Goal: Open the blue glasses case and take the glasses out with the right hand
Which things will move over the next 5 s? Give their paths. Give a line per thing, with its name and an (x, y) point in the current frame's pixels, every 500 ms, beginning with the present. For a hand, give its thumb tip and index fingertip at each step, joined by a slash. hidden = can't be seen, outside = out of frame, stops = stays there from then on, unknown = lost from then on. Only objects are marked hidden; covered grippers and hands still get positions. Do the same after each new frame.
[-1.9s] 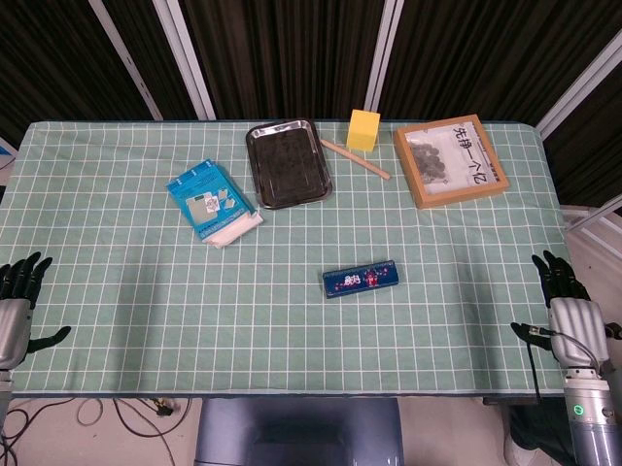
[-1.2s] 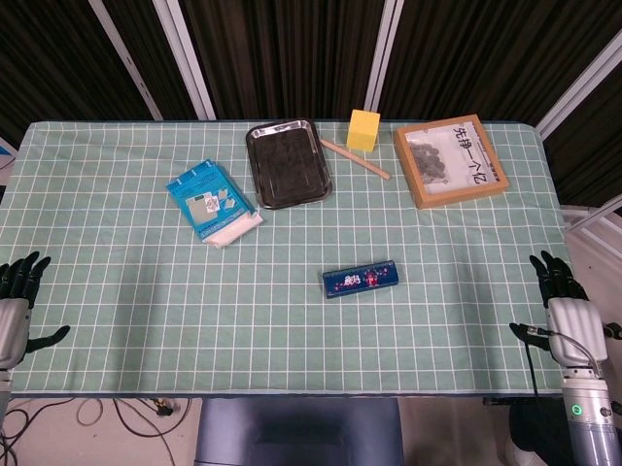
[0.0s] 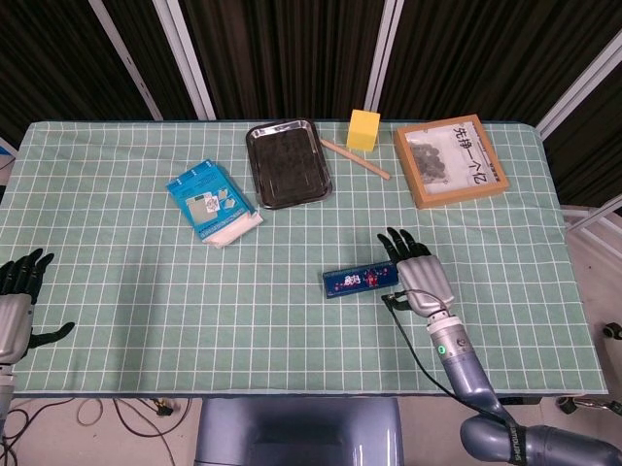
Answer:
right hand: (385, 298)/(378, 234) (366, 298)/(357, 237) (348, 297)/(340, 237) (341, 293)/(334, 233) (337, 290)/(331, 230) (343, 290)/(338, 237) (355, 290)/(349, 247) (361, 288)/(355, 252) (364, 286)/(358, 255) (366, 285)/(361, 256) (367, 282)/(361, 255)

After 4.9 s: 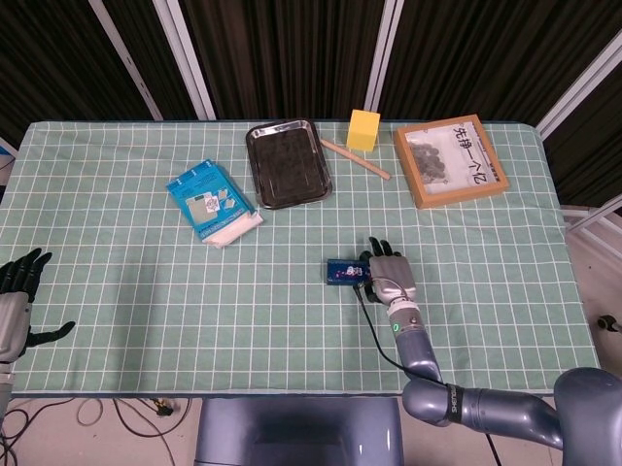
blue glasses case: (363, 273) (363, 268) (363, 263) (363, 260) (363, 260) (363, 260) (355, 270) (353, 304) (380, 319) (403, 320) (406, 318)
wire-framed glasses: hidden hidden (360, 278) (360, 278) (360, 278) (360, 278) (358, 287) (371, 309) (398, 309) (406, 302) (407, 301)
right hand: (366, 284)/(361, 257) (368, 271)/(362, 244) (367, 260)/(360, 230) (355, 265)/(346, 224) (363, 297)/(354, 261) (355, 304)/(344, 273) (354, 316)/(341, 288) (380, 336)/(372, 316) (418, 330)/(408, 309) (437, 320)/(433, 296) (437, 317)/(433, 293)

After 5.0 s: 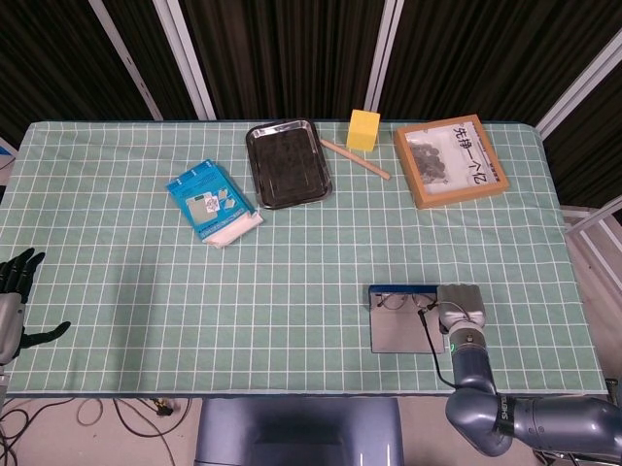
right hand: (437, 317)/(433, 293) (432, 313)/(428, 285) (427, 302)/(423, 278) (417, 297)/(414, 276) (410, 296)/(407, 277) (409, 296)/(407, 278) (410, 296)/(408, 281) stops

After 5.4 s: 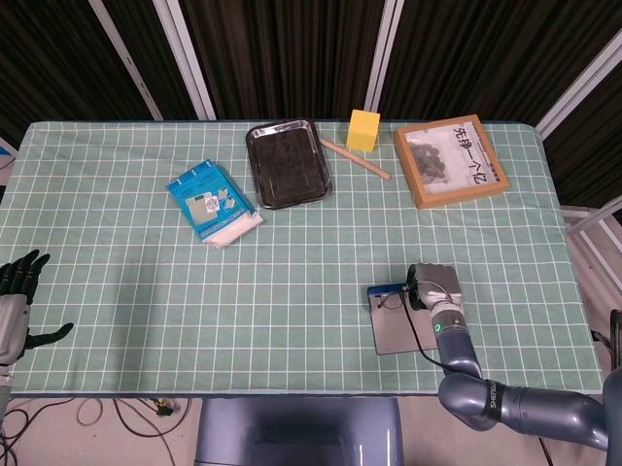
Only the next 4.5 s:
blue glasses case: (406, 317) (397, 305) (390, 292) (388, 284) (386, 279) (386, 274) (380, 261) (376, 246) (376, 240) (376, 240)
wire-framed glasses: (407, 299) (397, 286) (391, 276) (388, 273) (386, 277) (384, 287) (387, 309) stops
right hand: (410, 294)/(408, 282) (400, 282)/(398, 270) (395, 270)/(392, 258) (391, 263)/(390, 251) (391, 258)/(391, 245) (391, 253)/(392, 240) (385, 242)/(385, 227) (379, 239)/(392, 200) (407, 260)/(423, 198) (447, 283)/(457, 214)

